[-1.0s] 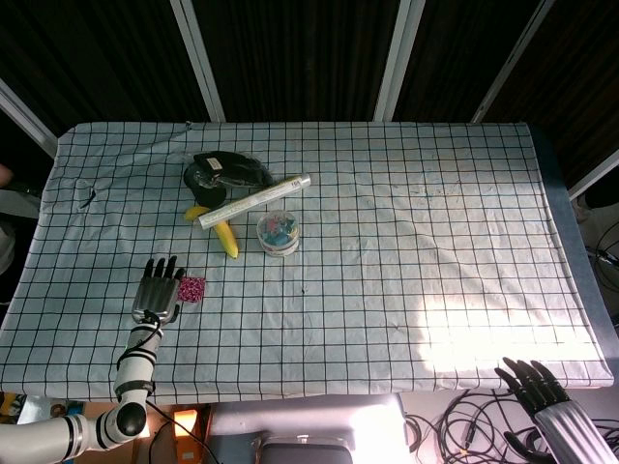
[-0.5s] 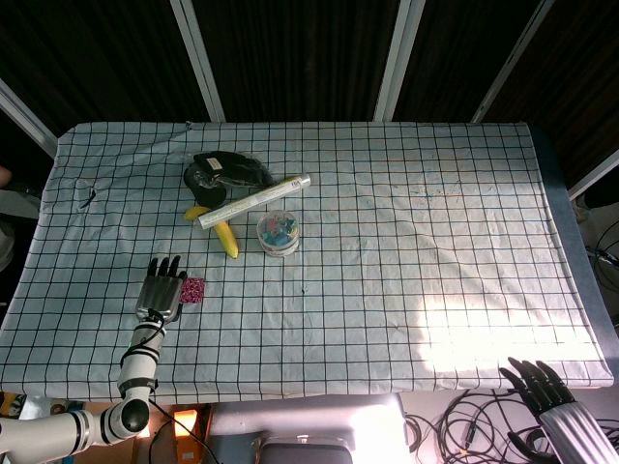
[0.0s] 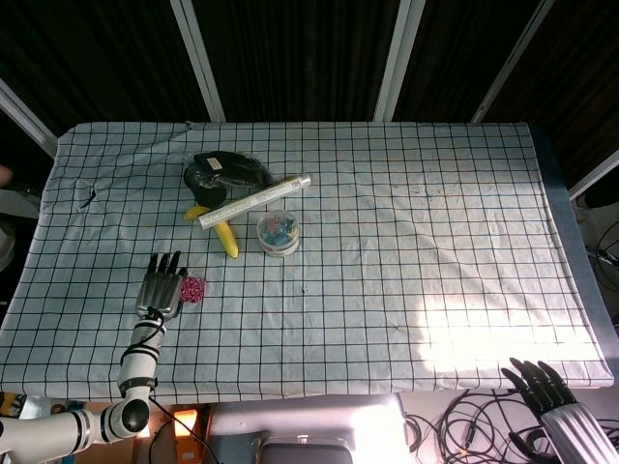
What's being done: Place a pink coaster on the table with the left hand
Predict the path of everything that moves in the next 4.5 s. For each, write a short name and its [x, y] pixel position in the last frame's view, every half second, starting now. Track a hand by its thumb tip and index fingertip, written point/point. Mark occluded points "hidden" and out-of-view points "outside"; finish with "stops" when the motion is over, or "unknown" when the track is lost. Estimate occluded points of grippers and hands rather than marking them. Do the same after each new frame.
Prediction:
pink glitter coaster: [185, 289] [172, 307] [158, 324] stops
pink glitter coaster: hidden [184, 289] [184, 289] [184, 289] [184, 289] [184, 289] [184, 289] [184, 290] [189, 291] [215, 320]
left robot hand: [182, 301]/[185, 268] [167, 318]/[175, 286] [150, 337]/[161, 293] [155, 329]/[164, 284] [175, 310]/[182, 268] [175, 305]/[181, 267] [177, 304]/[182, 269] [178, 302]/[183, 269] [183, 302]/[187, 270] [206, 332]/[216, 299]

